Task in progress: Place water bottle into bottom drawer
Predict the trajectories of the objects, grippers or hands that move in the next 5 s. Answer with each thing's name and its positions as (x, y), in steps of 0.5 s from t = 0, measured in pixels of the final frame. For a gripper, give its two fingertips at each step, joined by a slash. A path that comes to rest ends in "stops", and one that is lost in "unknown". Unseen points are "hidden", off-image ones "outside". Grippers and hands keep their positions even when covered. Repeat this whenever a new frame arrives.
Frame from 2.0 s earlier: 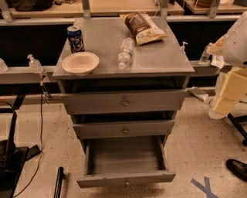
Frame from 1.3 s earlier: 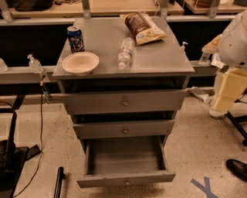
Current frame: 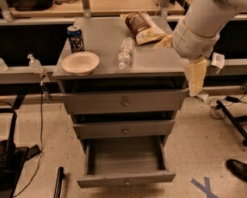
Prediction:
robot gripper with yellow fingers: (154, 48)/(193, 96) (148, 48)/(195, 89) (137, 45)/(191, 75) (131, 42)/(187, 65) (130, 44)/(186, 63) (128, 45)/(182, 60) (123, 44)/(175, 53) (117, 42)/(167, 49) (115, 43)/(162, 50) (114, 46)/(156, 52) (112, 51)/(149, 57)

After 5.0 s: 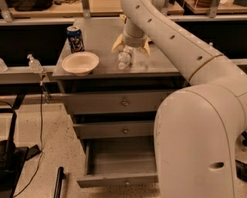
clear plastic water bottle: (126, 53) (126, 53) (125, 52) (136, 47) (156, 48) (166, 54) (165, 55) (171, 71) (173, 85) (166, 102) (159, 118)
robot gripper with yellow fingers: (112, 51)/(149, 57) (115, 56)/(138, 60) (115, 57)/(131, 60) (125, 51)/(141, 58) (143, 49)/(160, 61) (152, 53)/(169, 67) (151, 52)/(166, 68) (158, 64)/(168, 82) (163, 75)/(167, 94) (160, 89)/(157, 108) (157, 104)/(149, 123)

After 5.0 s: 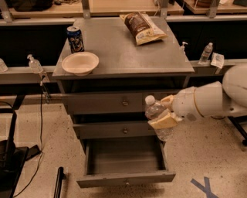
clear plastic water bottle: (159, 118) (164, 116) (162, 118) (158, 117) (155, 120) (155, 123) (154, 124) (154, 131) (151, 139) (149, 144) (148, 145)
robot gripper with yellow fingers: (157, 104)/(149, 123) (163, 102)/(153, 120) (162, 105)/(153, 121) (161, 105)/(152, 121) (159, 109)/(150, 124) (158, 112)/(149, 127) (157, 114)/(149, 129) (157, 121)/(149, 134) (154, 129)/(147, 142) (153, 135)/(145, 146) (152, 135)/(144, 146)

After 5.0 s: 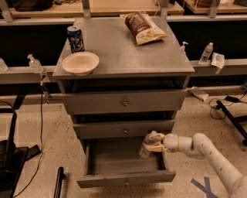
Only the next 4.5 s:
clear plastic water bottle: (148, 145) (143, 150) (141, 152) (142, 152) (141, 153) (140, 155) (138, 158) (137, 159) stops
robot gripper with yellow fingers: (152, 135)/(144, 146) (145, 143)/(139, 152) (144, 145)/(137, 154) (144, 144)/(137, 154) (141, 146)/(136, 156) (139, 148)/(135, 158) (137, 150)/(134, 161) stops

